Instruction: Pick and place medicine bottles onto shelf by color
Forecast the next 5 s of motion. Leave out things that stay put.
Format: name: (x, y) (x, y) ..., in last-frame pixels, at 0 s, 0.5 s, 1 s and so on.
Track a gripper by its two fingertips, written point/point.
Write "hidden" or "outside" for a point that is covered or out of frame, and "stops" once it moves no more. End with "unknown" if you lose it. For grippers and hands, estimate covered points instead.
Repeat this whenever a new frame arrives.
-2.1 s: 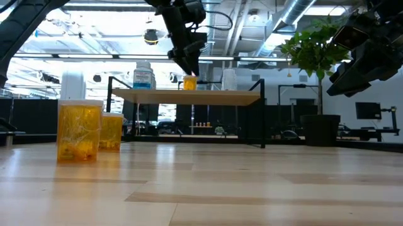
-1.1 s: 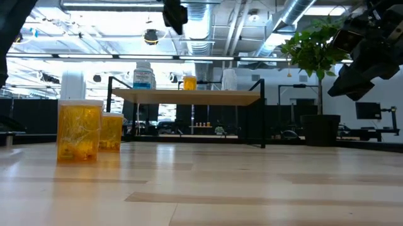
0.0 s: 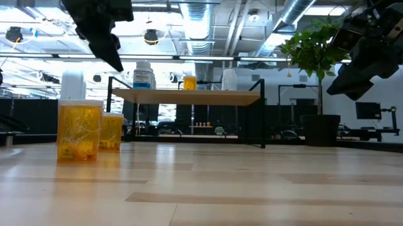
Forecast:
amber pill bottle with white cap: (110, 132) (110, 132) (110, 132) (110, 132) (110, 132) (113, 129) (117, 122) (148, 83) (179, 68) (183, 77) (184, 79)
robot's left gripper: (122, 71)/(119, 64) (119, 100)/(111, 97) (119, 113)/(110, 113) (117, 116)/(107, 118) (112, 131)/(101, 135) (118, 130)/(110, 132) (118, 129)/(110, 131) (149, 83)/(146, 81) (183, 68)/(184, 66) (185, 81)/(186, 79) (183, 80)/(185, 79)
robot's right gripper: (332, 85)/(327, 94) (332, 85)/(326, 94) (333, 86)/(327, 94) (333, 86)/(327, 95) (333, 87)/(327, 96) (334, 88)/(328, 96) (334, 89)/(328, 97) (334, 89)/(329, 97) (335, 90)/(329, 98) (337, 94)/(331, 101) (337, 94)/(331, 102)

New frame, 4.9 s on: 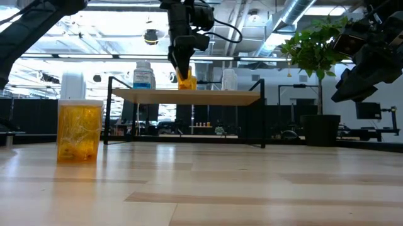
robot's left gripper: (183, 80)/(185, 79) (183, 81)/(186, 80) (183, 78)/(185, 78) (183, 62)/(185, 59) (188, 62)/(188, 55) (175, 65)/(174, 55) (180, 79)/(179, 74) (183, 80)/(182, 78) (190, 78)/(190, 78) (190, 76)/(190, 74) (157, 64)/(153, 53)

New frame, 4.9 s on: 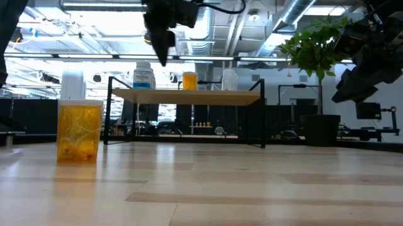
robot's left gripper: (164, 66)/(161, 57) (141, 54)/(131, 39) (139, 32)/(127, 18) (143, 26)/(132, 16) (143, 26)/(132, 16) (144, 26)/(134, 14) (117, 21)/(98, 2) (103, 78)/(79, 64) (105, 88)/(83, 77) (103, 109)/(78, 108) (94, 126)/(64, 129)
robot's right gripper: (338, 95)/(332, 102) (307, 53)/(303, 63) (268, 43)/(271, 48) (240, 77)/(245, 78) (232, 80)/(236, 81) (249, 63)/(253, 64) (277, 55)/(278, 58) (332, 57)/(328, 62) (338, 55)/(333, 60) stops

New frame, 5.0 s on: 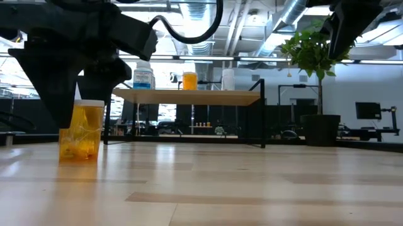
amber pill bottle with white cap: (81, 131) (88, 127) (157, 78) (185, 59) (188, 63) (187, 71) (188, 77) stops
robot's left gripper: (94, 126)/(64, 129) (99, 124)/(83, 125) (171, 66)/(166, 63) (191, 59)/(192, 57) (188, 63)/(190, 61) (190, 73)/(192, 72) (189, 77)/(190, 77) (187, 77)/(188, 78) (190, 54)/(192, 53) (171, 29)/(174, 23) (128, 30)/(127, 21)
robot's right gripper: (338, 55)/(333, 60) (338, 55)/(333, 60) (346, 59)/(340, 63) (348, 59)/(341, 63) (348, 60)/(342, 64) (350, 60)/(343, 64) (350, 60)/(343, 64) (350, 60)/(344, 64) (350, 60)/(344, 64) (343, 58)/(339, 63) (372, 54)/(364, 60)

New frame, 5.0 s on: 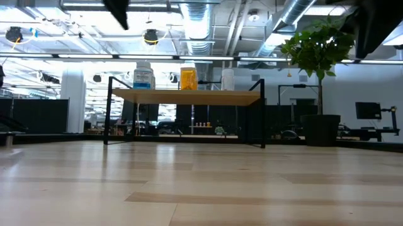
robot's left gripper: (128, 30)/(127, 21) (100, 54)/(96, 38) (114, 66)/(106, 50) (115, 67)/(104, 53) (118, 55)/(107, 44) (118, 56)/(107, 43) (117, 58)/(106, 44) (115, 67)/(105, 55) (108, 90)/(97, 84) (108, 85)/(103, 79) (108, 72)/(103, 63)
robot's right gripper: (372, 54)/(364, 60) (371, 36)/(360, 46) outside outside outside (375, 12)/(355, 23) (340, 41)/(327, 48) (333, 47)/(322, 54) stops

